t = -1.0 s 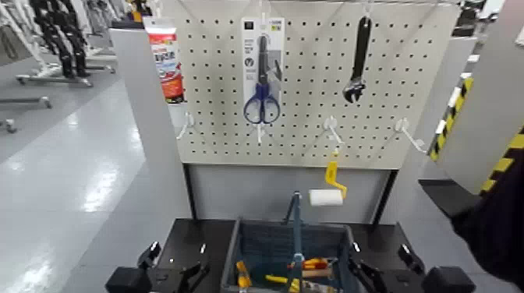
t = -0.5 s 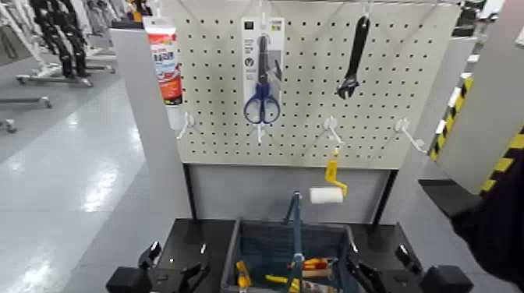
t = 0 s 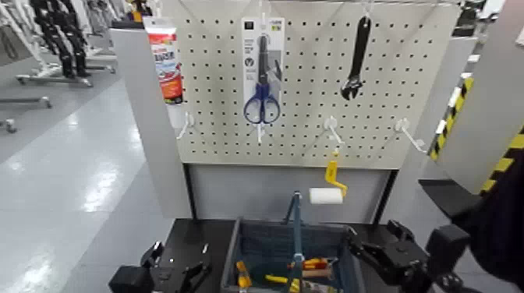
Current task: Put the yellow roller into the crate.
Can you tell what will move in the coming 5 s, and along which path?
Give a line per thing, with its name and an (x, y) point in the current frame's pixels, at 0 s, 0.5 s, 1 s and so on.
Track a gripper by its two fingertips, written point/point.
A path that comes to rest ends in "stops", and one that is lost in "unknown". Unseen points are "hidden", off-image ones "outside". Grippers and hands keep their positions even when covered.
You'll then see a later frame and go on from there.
yellow paint roller: (330, 184) (330, 184) (330, 184) (330, 184) (330, 184) (330, 184) (329, 185) (327, 185) (331, 188) (341, 188) (342, 208)
robot's right gripper: (349, 236)/(389, 226) (351, 214)/(385, 200) (340, 199)/(368, 182) (333, 188)/(357, 169) (324, 183)/(345, 164) (323, 174)/(331, 166) (325, 169)/(326, 168) (325, 169)/(325, 168) (329, 171)/(329, 170) (341, 170)/(341, 169) (344, 189)/(345, 188)

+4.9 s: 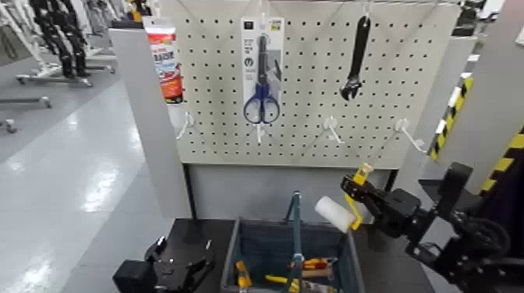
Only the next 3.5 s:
yellow paint roller: (345, 203) (330, 230) (316, 248) (314, 270) (315, 288) stops
robot's right gripper: (346, 184)/(346, 183) (331, 210)/(331, 209) (316, 227)/(317, 227) (314, 235)/(324, 230) (324, 236)/(348, 222) (347, 227)/(388, 220) (353, 241)/(402, 237) (356, 262)/(407, 259)

